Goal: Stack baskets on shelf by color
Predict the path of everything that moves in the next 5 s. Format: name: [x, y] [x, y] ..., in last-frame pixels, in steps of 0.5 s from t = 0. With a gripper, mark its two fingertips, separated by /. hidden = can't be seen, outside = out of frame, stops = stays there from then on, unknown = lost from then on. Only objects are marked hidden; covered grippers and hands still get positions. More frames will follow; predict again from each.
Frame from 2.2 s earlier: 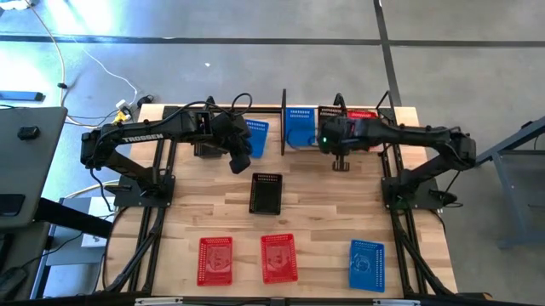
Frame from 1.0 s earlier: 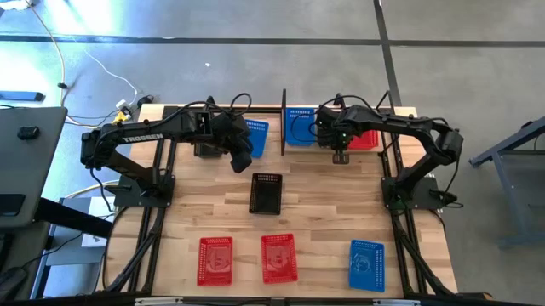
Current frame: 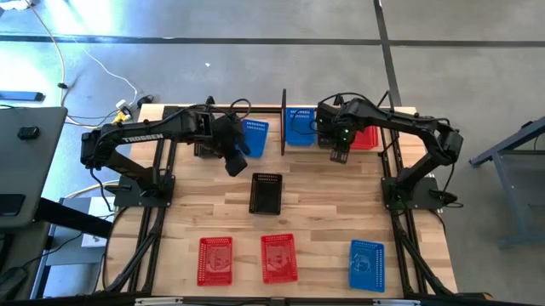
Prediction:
red plastic basket: [215, 261] [215, 261] [215, 261] [215, 261] [215, 261] [216, 261] [218, 261] [230, 257] [242, 239] [259, 201] [269, 187]
robot's left gripper: [238, 155]/[242, 161] [222, 172]/[225, 178] [212, 193]/[216, 199] [197, 218]/[203, 223] [196, 238]/[203, 241] [196, 250]/[204, 252] [204, 254]/[208, 255] [220, 249]/[220, 249] [228, 229]/[228, 229] [245, 192]/[246, 192] [258, 176]/[258, 176]
robot's right gripper: [340, 149]/[341, 145] [333, 168]/[335, 163] [332, 187]/[334, 182] [334, 193]/[335, 188] [332, 193]/[332, 188] [331, 193]/[331, 188] [327, 202]/[326, 196] [293, 228]/[292, 222] [285, 235]/[282, 227] [279, 230]/[275, 218] [277, 212]/[275, 201]

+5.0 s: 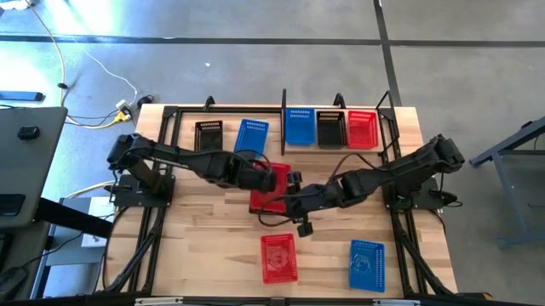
red plastic basket: [269, 187] [280, 178] [282, 177] [288, 180] [299, 175] [312, 167] [342, 136] [360, 124] stops
robot's left gripper: [258, 176]/[258, 176] [268, 171]/[268, 171] [268, 172]/[269, 172] [266, 166]/[272, 169] [262, 147]/[267, 151] [253, 127]/[257, 133] [255, 121]/[259, 128] [257, 115]/[261, 122] [255, 110]/[259, 116] stops
robot's right gripper: [277, 212]/[275, 201] [280, 205]/[279, 194] [282, 198]/[282, 197] [288, 200]/[288, 200] [291, 200]/[291, 200] [306, 188]/[306, 188] [333, 159]/[333, 159] [355, 140]/[355, 140] [362, 138]/[362, 138] stops

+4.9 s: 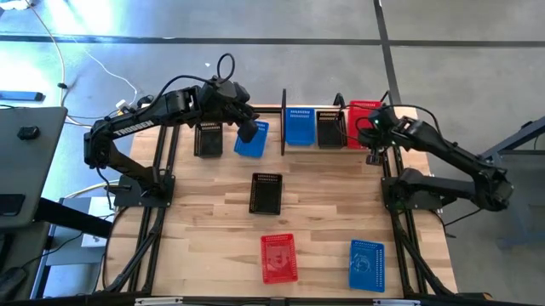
robot's left gripper: [255, 109]/[259, 115] [255, 109]/[259, 115] [255, 109]/[259, 115] [255, 109]/[259, 115] [251, 113]/[255, 119] [241, 136]/[244, 142] [227, 146]/[231, 152] [215, 153]/[218, 159] [202, 141]/[207, 145] [194, 130]/[201, 132] [193, 132]/[200, 134]
robot's right gripper: [362, 140]/[362, 140] [362, 143]/[362, 143] [362, 142]/[362, 142] [365, 143]/[365, 138] [360, 145]/[362, 141] [346, 151]/[348, 148] [332, 160]/[335, 156] [325, 175]/[328, 171] [323, 178]/[325, 174] [323, 173]/[325, 168] [326, 158]/[328, 154]

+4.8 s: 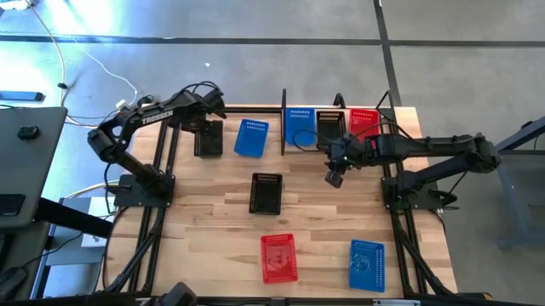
black plastic basket: [209, 139] [209, 139] [211, 139] [214, 139] [216, 133] [227, 139] [239, 152] [247, 159] [253, 167] [256, 169] [260, 171]
robot's left gripper: [194, 130]/[201, 132] [192, 135]/[199, 136] [197, 141]/[203, 142] [202, 139]/[202, 139] [204, 131]/[204, 131] [215, 137]/[215, 137] [229, 148]/[229, 148] [236, 154]/[236, 154] [241, 163]/[241, 163] [244, 164]/[244, 164] [247, 169]/[247, 169]
robot's right gripper: [325, 163]/[327, 158] [327, 153]/[329, 149] [329, 150]/[331, 145] [328, 148]/[329, 144] [321, 144]/[322, 139] [307, 149]/[308, 144] [299, 163]/[299, 157] [286, 184]/[285, 178] [275, 207]/[273, 197] [259, 206]/[258, 196] [261, 194]/[261, 184]

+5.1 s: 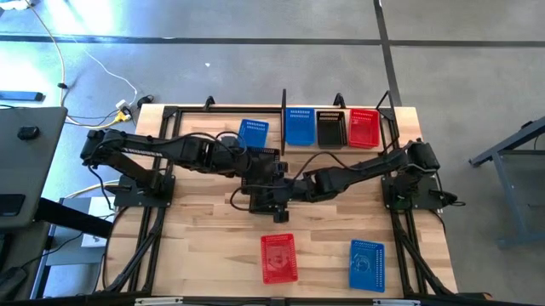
black plastic basket: [261, 171] [261, 170] [262, 173] [275, 157] [292, 137] [311, 118] [331, 102] [333, 114] [333, 121] [334, 124] [331, 126]
robot's left gripper: [248, 169]/[248, 169] [247, 170]/[248, 170] [245, 170]/[251, 170] [244, 162]/[250, 164] [242, 141]/[248, 143] [250, 128]/[255, 131] [250, 117]/[256, 121] [248, 112]/[253, 116] stops
robot's right gripper: [262, 195]/[262, 185] [262, 192]/[262, 191] [265, 192]/[265, 192] [278, 191]/[278, 191] [294, 168]/[294, 168] [322, 128]/[322, 128] [338, 116]/[338, 116] [337, 134]/[337, 134] [338, 137]/[338, 137] [338, 140]/[338, 140] [336, 142]/[336, 142]

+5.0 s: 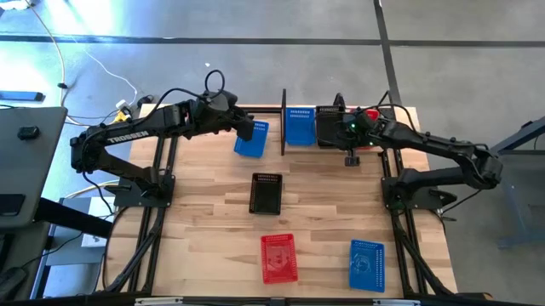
robot's left gripper: [248, 113]/[253, 116] [248, 114]/[254, 117] [249, 114]/[254, 118] [254, 125]/[258, 129] [258, 138]/[261, 144] [260, 150]/[262, 157] [261, 155]/[262, 162] [261, 155]/[262, 162] [261, 155]/[262, 162] [261, 155]/[263, 162] [261, 160]/[262, 168]
robot's right gripper: [336, 142]/[336, 142] [337, 140]/[337, 138] [338, 140]/[339, 134] [341, 160]/[344, 155] [349, 192]/[353, 189] [364, 212]/[369, 211] [373, 237]/[379, 236] [378, 255]/[384, 253] [381, 258]/[386, 257] [378, 263]/[381, 262] [362, 250]/[362, 250]

